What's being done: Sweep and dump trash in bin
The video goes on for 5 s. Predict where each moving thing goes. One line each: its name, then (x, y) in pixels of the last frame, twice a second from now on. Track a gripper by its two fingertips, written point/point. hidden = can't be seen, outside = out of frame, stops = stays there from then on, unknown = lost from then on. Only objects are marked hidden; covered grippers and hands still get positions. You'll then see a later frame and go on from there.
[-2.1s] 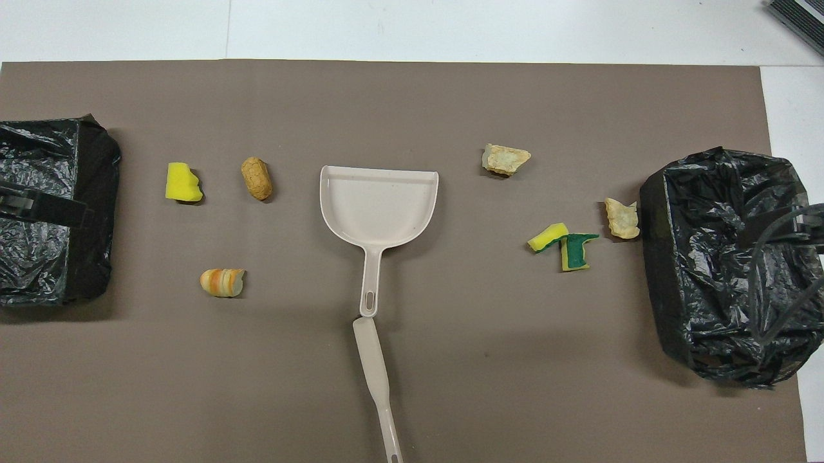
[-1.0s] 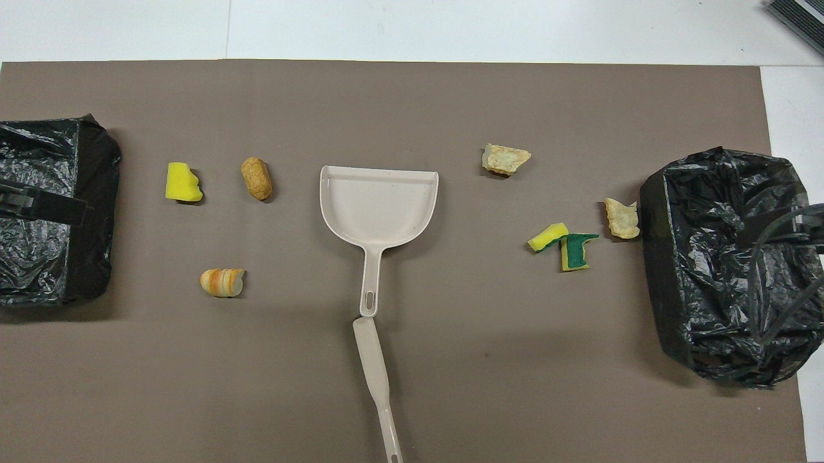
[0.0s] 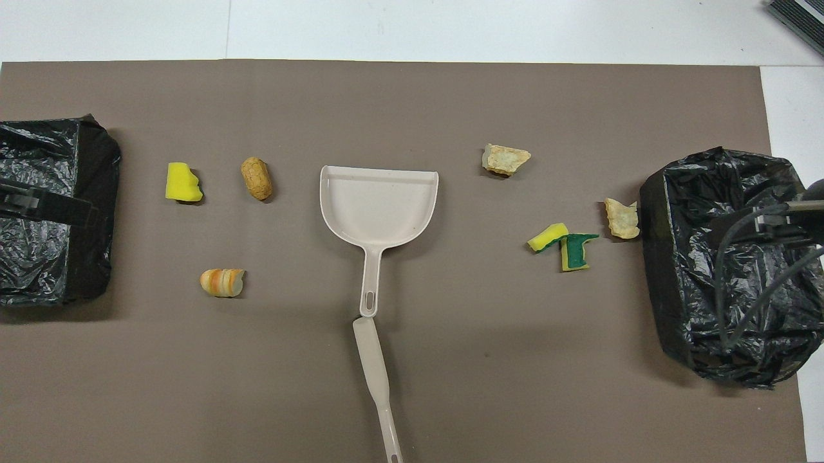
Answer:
beige hand brush: (379, 390) (379, 390) (379, 390) (379, 390) (379, 390) hidden hidden hidden (288, 374) (191, 285) (142, 196)
robot's left gripper: (89, 215)/(16, 200) (102, 218)/(29, 201) (216, 293)/(151, 275) (324, 400)/(261, 389) (381, 438)/(323, 437) (405, 425)/(356, 428) (395, 420)/(368, 422) (367, 437)/(353, 436) (269, 393)/(255, 390) (182, 307)/(167, 304) (141, 219)/(127, 216)
robot's right gripper: (737, 215)/(670, 216) (674, 222)/(612, 221) (656, 237)/(596, 238) (564, 245)/(508, 240) (471, 254)/(418, 244) (409, 274)/(359, 261) (400, 280)/(355, 269) (398, 278)/(358, 268) (388, 287)/(350, 278) (378, 285)/(362, 281) (392, 266)/(374, 267)

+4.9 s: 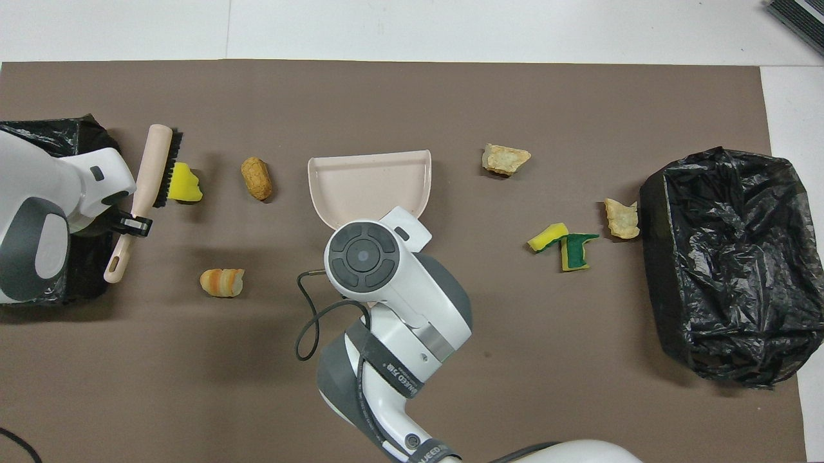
beige dustpan: (372, 212) (392, 185) (404, 209) (409, 228) (424, 261) (421, 280) stops
beige hand brush: (143, 201) (140, 173) (150, 194) (161, 205) (170, 205) (184, 166) (192, 162) (195, 213) (189, 251) (158, 283) (179, 304)
yellow sponge chunk: (183, 183) (177, 183) (181, 204) (200, 223) (226, 238) (233, 242) (233, 242) (234, 244) (235, 250) (234, 248) (247, 243)
brown oval nugget: (256, 177) (256, 177) (256, 177) (256, 177) (256, 177) (256, 177) (256, 177) (268, 214) (276, 237) (276, 237) (284, 232)
robot's left gripper: (141, 230)/(127, 227) (129, 199)/(117, 192) (131, 217)/(122, 209) (158, 264)/(150, 255) (153, 225)/(145, 215) (166, 174)/(158, 163) (166, 172)/(160, 160) (165, 238)/(160, 226) (154, 280)/(145, 269) (150, 325)/(135, 321) (186, 344)/(171, 345)
robot's right gripper: (385, 273)/(368, 273) (446, 239)/(431, 249) (477, 232)/(468, 247) (497, 237)/(494, 254) (495, 253)/(496, 270) (488, 263)/(488, 281) stops

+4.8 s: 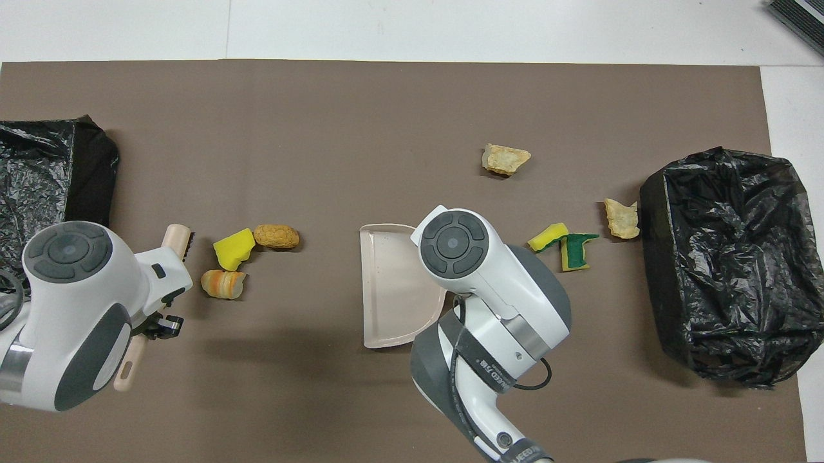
beige hand brush: (153, 305) (209, 302) (265, 300) (328, 320) (371, 327) (344, 284) (301, 206) (295, 228) (298, 255) (320, 288) (326, 288)
yellow sponge chunk: (234, 248) (263, 237) (291, 226) (327, 235) (352, 243) (352, 243) (352, 243) (352, 243) (356, 248) (374, 258) (401, 262)
brown oval nugget: (276, 237) (294, 227) (313, 217) (330, 210) (340, 206) (340, 206) (341, 207) (346, 210) (351, 215) (360, 224) (366, 228)
orange-striped bread roll: (223, 284) (257, 285) (292, 287) (354, 296) (400, 303) (399, 304) (399, 304) (399, 304) (400, 304) stops
robot's left gripper: (163, 344)/(147, 344) (217, 330)/(203, 332) (276, 322)/(263, 323) (352, 356)/(339, 356) (385, 345)/(371, 346) (310, 260)/(297, 257) (284, 223)/(273, 216) (273, 245)/(263, 237) (286, 290)/(276, 282) (330, 329)/(319, 321) (338, 324)/(326, 316)

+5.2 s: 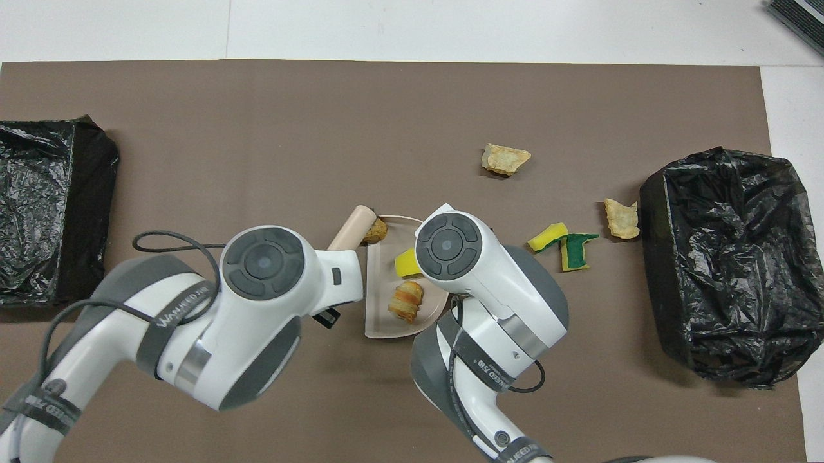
beige dustpan: (421, 278) (414, 269) (413, 268) (412, 266) (407, 257) (421, 250) (512, 227) (606, 217) (678, 221) (750, 231) (804, 247)
beige hand brush: (322, 279) (294, 248) (319, 271) (338, 289) (322, 295) (297, 296) (327, 356) (363, 396) (367, 401) (372, 401) (375, 399)
yellow sponge chunk: (413, 261) (409, 253) (412, 252) (419, 254) (416, 251) (433, 244) (524, 221) (615, 213) (687, 215) (752, 223) (755, 230)
brown oval nugget: (367, 228) (363, 224) (378, 229) (395, 244) (387, 248) (402, 244) (491, 221) (580, 211) (651, 213) (714, 221) (719, 225)
orange-striped bread roll: (406, 301) (399, 294) (398, 292) (398, 292) (394, 290) (410, 286) (498, 268) (587, 260) (657, 262) (717, 266) (729, 270)
robot's left gripper: (310, 304)/(298, 296) (279, 265)/(269, 257) (320, 305)/(310, 297) (328, 325)/(317, 317) (316, 324)/(302, 318) (294, 325)/(280, 322) (332, 385)/(318, 384) (378, 437)/(364, 436) (378, 437)/(364, 437) (379, 434)/(359, 432) (348, 367)/(297, 359)
robot's right gripper: (490, 265)/(489, 283) (484, 260)/(483, 276) (484, 260)/(483, 277) (479, 253)/(478, 270) (480, 245)/(480, 262) (516, 230)/(517, 247) (608, 207)/(611, 226) (715, 202)/(718, 222) outside outside outside

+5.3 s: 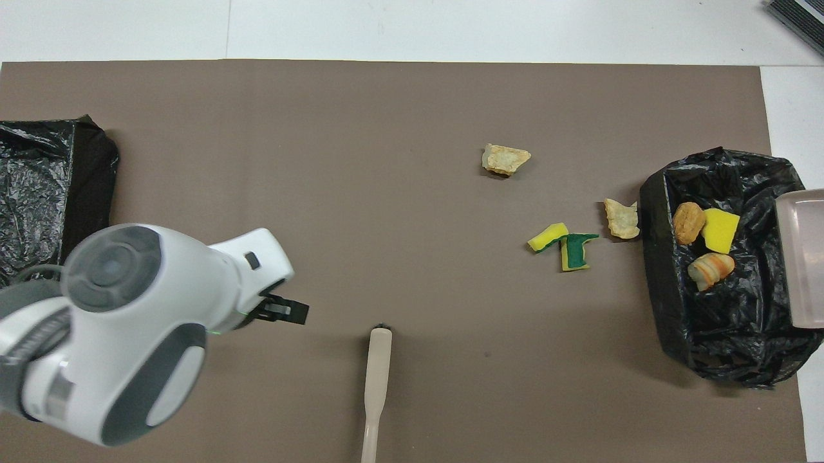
beige dustpan: (823, 256) (823, 260) (740, 232) (602, 201) (490, 207) (419, 212) (368, 214) stops
robot's left gripper: (284, 306)/(227, 295) (154, 258)/(84, 246) (127, 230)/(56, 216) (127, 230)/(55, 214) (121, 231)/(48, 215) (121, 231)/(48, 215) (121, 231)/(48, 215) (121, 231)/(48, 215) (154, 217)/(83, 202) (305, 223)/(246, 216) (374, 240)/(325, 236)
robot's right gripper: outside outside (818, 241)/(810, 260) (656, 252)/(639, 264) (527, 274)/(508, 278) (414, 276)/(396, 276) (370, 267)/(353, 266) (389, 275)/(337, 270) (396, 361)/(343, 356) (403, 431)/(352, 420) (398, 455)/(356, 445)

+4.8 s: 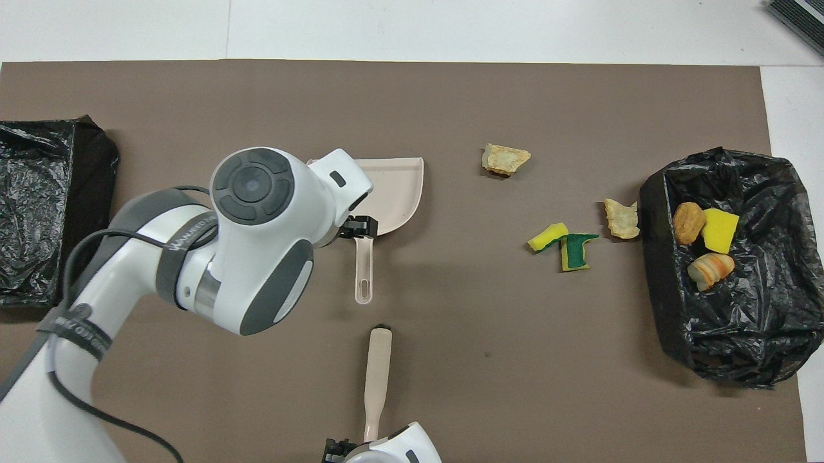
beige dustpan: (364, 215) (364, 215) (364, 215) (359, 206) (322, 197) (314, 205) (342, 215) (350, 220) (354, 223) stops
beige hand brush: (375, 399) (375, 399) (375, 399) (386, 400) (430, 374) (531, 321) (627, 252) (660, 240) (620, 249) (559, 254) (525, 260)
tan crust piece: (622, 219) (622, 219) (622, 219) (622, 219) (622, 219) (622, 219) hidden (622, 219) (602, 221) (542, 226) (507, 230)
narrow yellow-green sponge scrap: (547, 237) (547, 237) (547, 237) (547, 237) (547, 237) (547, 237) (547, 237) (547, 237) (547, 237) (504, 255) (482, 266)
green sponge scrap: (577, 252) (577, 252) (577, 252) (577, 252) (577, 252) (577, 252) (577, 252) (577, 252) (577, 252) (537, 258) (507, 270)
robot's left gripper: (357, 230)/(305, 226) (379, 249)/(332, 245) (373, 259)/(349, 256) (345, 249)/(330, 244) (280, 241)/(267, 230) (261, 235)/(254, 220) (290, 239)/(285, 223) (295, 242)/(290, 226) (299, 246)/(295, 230) (298, 249)/(294, 233) (304, 264)/(301, 247)
robot's right gripper: (399, 454)/(350, 443) (396, 451)/(357, 441) (389, 446)/(363, 439) (384, 441)/(371, 438) (437, 412)/(422, 410) (549, 352)/(533, 351) (638, 281)/(622, 283) (678, 268)/(662, 270) (634, 272)/(619, 275) (547, 284)/(534, 285) (482, 297)/(468, 298)

